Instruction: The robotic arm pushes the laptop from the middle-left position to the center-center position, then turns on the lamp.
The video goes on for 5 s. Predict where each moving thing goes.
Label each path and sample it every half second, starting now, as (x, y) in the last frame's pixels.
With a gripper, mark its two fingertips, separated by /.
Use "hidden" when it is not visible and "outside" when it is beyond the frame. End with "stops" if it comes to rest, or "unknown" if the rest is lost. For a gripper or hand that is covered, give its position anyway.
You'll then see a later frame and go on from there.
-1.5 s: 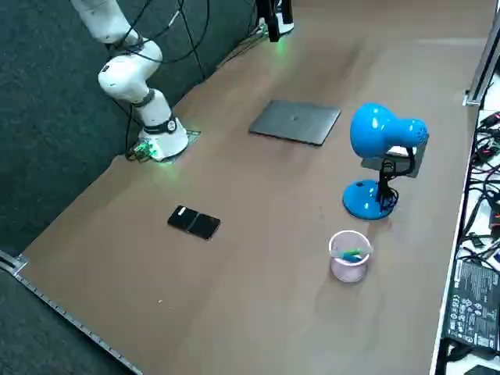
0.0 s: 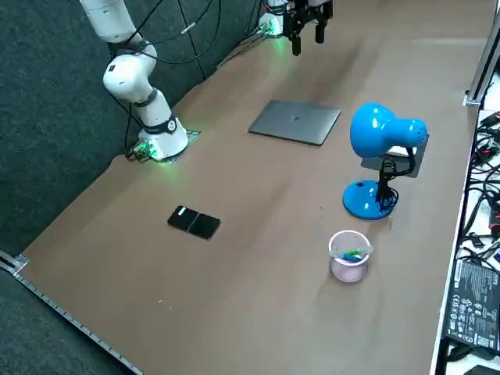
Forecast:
closed gray laptop: (295, 122) (295, 122) (295, 122) (295, 122) (295, 122) (295, 122) (295, 122) (294, 123) (293, 124) (289, 129) (284, 137)
black two-finger gripper: (297, 55)/(320, 42) (302, 62)/(325, 54) (306, 70)/(330, 67) (308, 81)/(329, 82) (306, 89)/(326, 91) (303, 94)/(322, 96) (300, 98)/(319, 101) (297, 101)/(316, 103) (295, 103)/(313, 105) (290, 108)/(308, 111) (285, 115)/(303, 118)

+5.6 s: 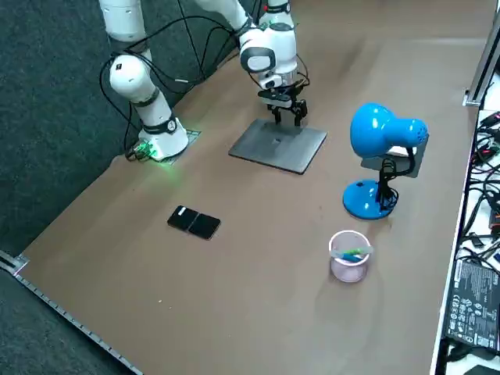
closed gray laptop: (278, 145) (273, 152) (272, 155) (270, 158) stops
black two-finger gripper: (278, 123)/(298, 126) (272, 128)/(291, 131) (273, 128)/(293, 132) (274, 129)/(296, 132) (283, 128)/(304, 129) (305, 125)/(324, 122) (328, 128)/(341, 124) (342, 142)/(350, 139) (347, 159)/(354, 157) (351, 175)/(358, 172) (355, 178)/(361, 176)

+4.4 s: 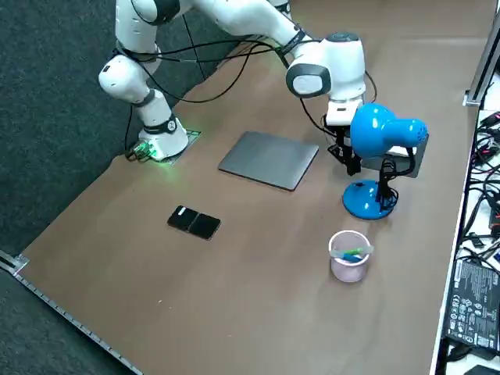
black two-finger gripper: (351, 174)/(357, 172) (354, 177)/(360, 175) (358, 181)/(364, 178) (359, 182)/(365, 180) (360, 184)/(365, 182) (358, 177)/(363, 174) (354, 165)/(360, 163) (350, 151)/(355, 148) (345, 129)/(350, 127) (338, 102)/(343, 97) (321, 79)/(328, 72)

